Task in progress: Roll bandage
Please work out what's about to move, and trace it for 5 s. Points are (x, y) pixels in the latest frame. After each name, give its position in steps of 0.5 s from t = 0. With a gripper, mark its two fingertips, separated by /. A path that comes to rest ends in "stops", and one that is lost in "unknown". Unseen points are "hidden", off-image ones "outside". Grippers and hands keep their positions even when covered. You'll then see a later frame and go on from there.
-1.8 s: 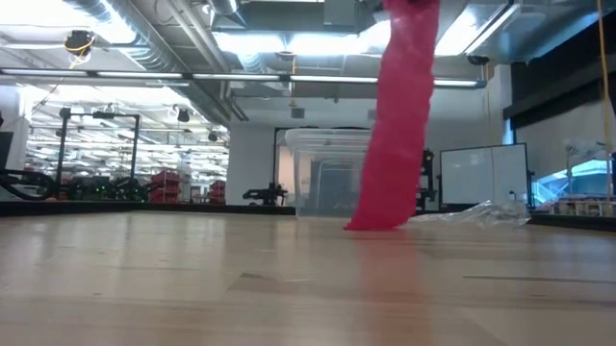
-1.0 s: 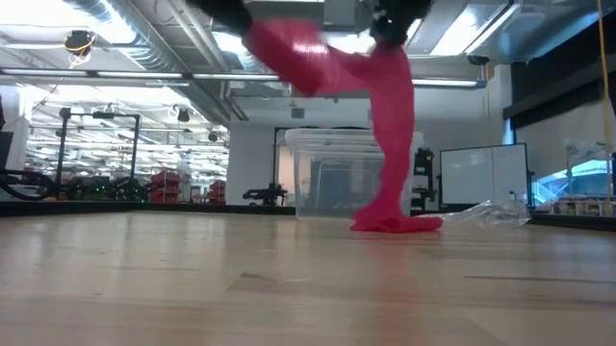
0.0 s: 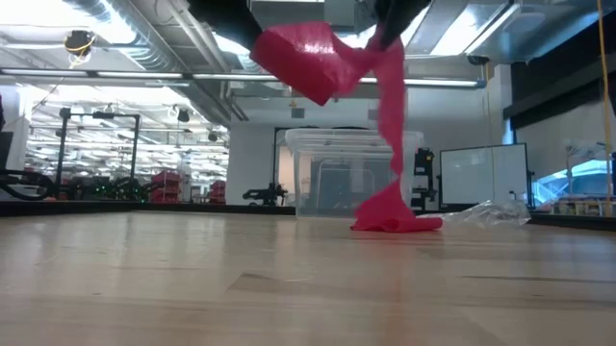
red bandage roll: (364, 110) (366, 124) (360, 173) (342, 189) (325, 180) (334, 179) (349, 179) (330, 167) (319, 166) (330, 169) (324, 210)
robot's left gripper: (271, 57)/(271, 57) (291, 56)/(291, 55) (301, 137)/(300, 137) (285, 177)/(275, 180) (264, 147)/(251, 145) (248, 122)/(234, 117) (292, 87)/(292, 88) (319, 93)/(325, 90) (322, 94)/(322, 94) (317, 101)/(317, 101) (298, 115)/(304, 114)
robot's right gripper: (383, 48)/(375, 58) (365, 64)/(360, 70) (366, 165)/(360, 163) (362, 165)/(356, 164) (362, 164)/(355, 164) (360, 162)/(353, 162) (359, 149)/(352, 151) (340, 90)/(333, 99) (334, 86)/(328, 95) (387, 42)/(376, 58) (403, 98)/(388, 113)

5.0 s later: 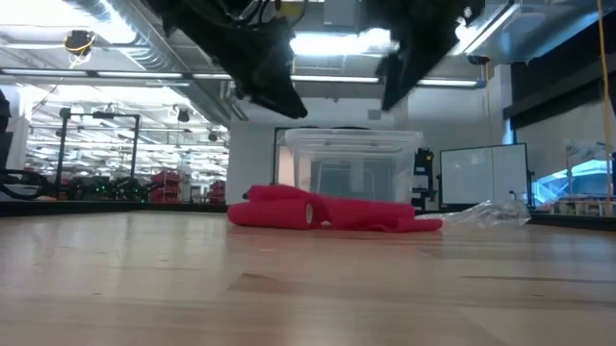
red bandage roll: (324, 210) (324, 210) (324, 210) (325, 211) (328, 211) (327, 209) (325, 206) (330, 115) (325, 119) (321, 124) (316, 126)
robot's left gripper: (298, 115)/(304, 114) (217, 177)/(217, 177) (218, 201)/(220, 203) (224, 220)/(224, 225) (240, 212)/(237, 216) (259, 184)/(256, 186) (260, 184)/(259, 185) outside outside outside outside
robot's right gripper: (403, 98)/(388, 113) (372, 140)/(360, 154) (322, 182)/(320, 188) (318, 205)/(319, 208) (320, 208)/(321, 211) (323, 212)/(323, 214) (324, 207)/(320, 212) (407, 24)/(391, 53) outside/(404, 16) (346, 29)/(344, 46) (331, 42)/(332, 55)

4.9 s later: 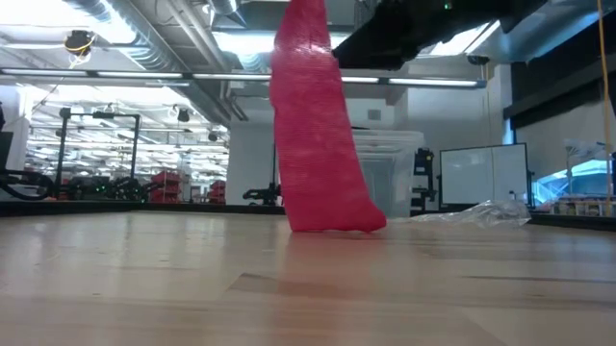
red bandage roll: (317, 127) (316, 125) (334, 144) (336, 133) (305, 118) (288, 88) (295, 105) (295, 111) (291, 111) stops
robot's right gripper: (335, 49)/(337, 60) (318, 66)/(317, 69) (337, 122)/(337, 122) (340, 122)/(341, 122) (405, 20)/(399, 33) outside outside (369, 18)/(368, 32) (368, 6)/(368, 22) (371, 22)/(373, 40) (367, 8)/(369, 25)

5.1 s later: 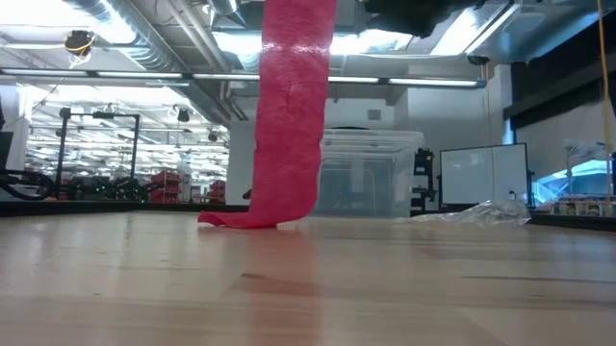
red bandage roll: (290, 111) (289, 111) (288, 111) (290, 112) (296, 113) (303, 115) (308, 115) (317, 100) (311, 110) (285, 146) (282, 130)
robot's right gripper: (367, 9)/(369, 25) (366, 4)/(368, 19) outside/(362, 1) outside outside outside outside outside outside outside/(389, 3) outside/(325, 20)

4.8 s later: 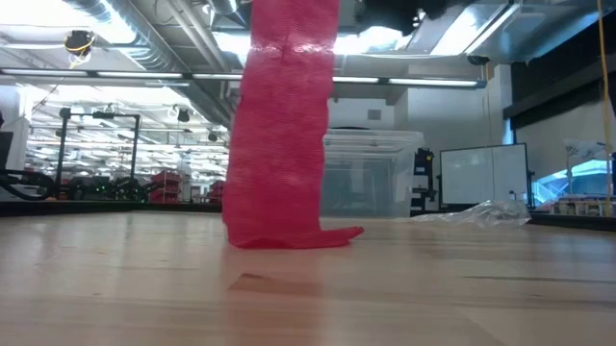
red bandage roll: (282, 130) (281, 130) (292, 127) (358, 122) (492, 118) (541, 113) hidden (591, 27) (346, 12) (333, 17) (349, 4)
robot's right gripper: outside/(356, 18) outside/(305, 18) (306, 5)/(303, 12) outside outside outside outside outside outside outside outside

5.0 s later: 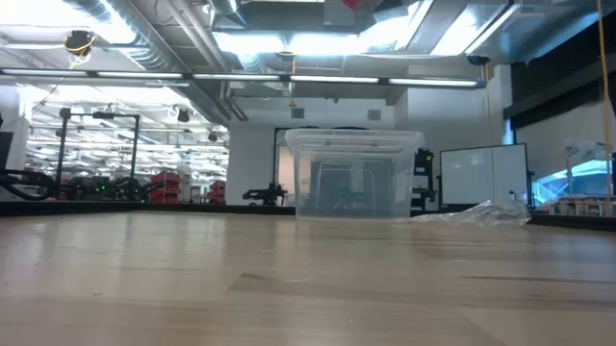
red bandage roll: (350, 3) hidden hidden hidden hidden hidden (406, 15) (391, 15) (394, 8) hidden hidden
robot's right gripper: outside outside outside outside outside outside (399, 39)/(399, 39) (377, 28)/(377, 29) (389, 9)/(387, 22) outside/(403, 4) outside

